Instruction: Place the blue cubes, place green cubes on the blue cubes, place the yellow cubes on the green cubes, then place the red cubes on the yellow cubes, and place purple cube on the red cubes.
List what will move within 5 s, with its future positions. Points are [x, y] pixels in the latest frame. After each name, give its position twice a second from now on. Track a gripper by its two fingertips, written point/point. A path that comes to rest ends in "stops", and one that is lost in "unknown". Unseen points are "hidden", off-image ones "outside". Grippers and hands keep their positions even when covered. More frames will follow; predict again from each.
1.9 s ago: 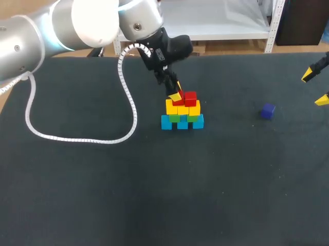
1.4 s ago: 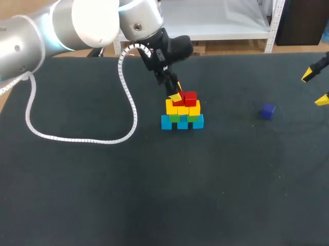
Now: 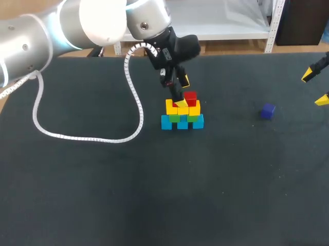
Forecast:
robot's left gripper: [186, 86]/[184, 105] [188, 85]/[186, 104] [188, 84]/[186, 102] [188, 84]/[185, 102] [189, 83]/[186, 101] [188, 83]/[186, 101] [189, 82]/[186, 100] [189, 82]/[186, 100] [190, 82]/[187, 99] [182, 79]/[175, 96] [150, 78]/[141, 96]

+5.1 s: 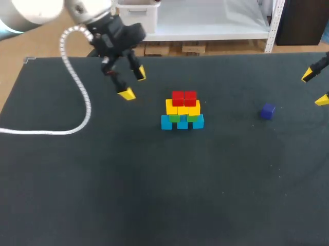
purple cube: [268, 111] [268, 111] [268, 111] [268, 111] [268, 111] [268, 111] [268, 111] [268, 111] [268, 111] [270, 95] [264, 81]
robot's left gripper: [142, 79]/[132, 97] [92, 85]/[80, 103] [68, 87]/[54, 109] [66, 86]/[56, 110] stops
robot's right gripper: [316, 102]/[304, 81] [316, 102]/[304, 81] [316, 102]/[304, 81] [293, 102]/[288, 83] [296, 113]/[280, 90] [290, 114]/[265, 96] [286, 112]/[257, 101] [283, 113]/[257, 100] [272, 114]/[263, 110] [275, 99]/[266, 94] [267, 73]/[261, 66]

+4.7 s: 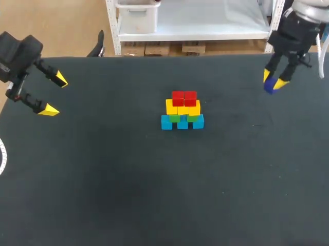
purple cube: [271, 86] [260, 78] [251, 73] [252, 79] [251, 76] [243, 74] [225, 75] [213, 78] [203, 80] [195, 80] [190, 83]
robot's right gripper: [274, 87]/[266, 82] [258, 70]/[253, 63] [250, 78]/[247, 69] [255, 81]/[249, 73] [254, 79]/[248, 71] [243, 73]/[238, 65] [227, 79]/[224, 71] [214, 82]/[212, 73] [204, 82]/[202, 74] [194, 82]/[193, 75] [189, 86]/[188, 79]

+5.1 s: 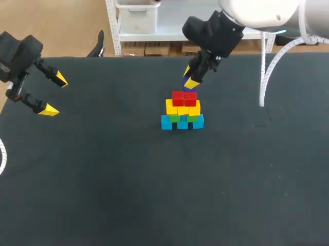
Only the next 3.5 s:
purple cube: [189, 84] [188, 89] [187, 91] stops
robot's right gripper: [188, 86]/[187, 79] [187, 90]/[186, 83] [186, 92]/[185, 86] stops

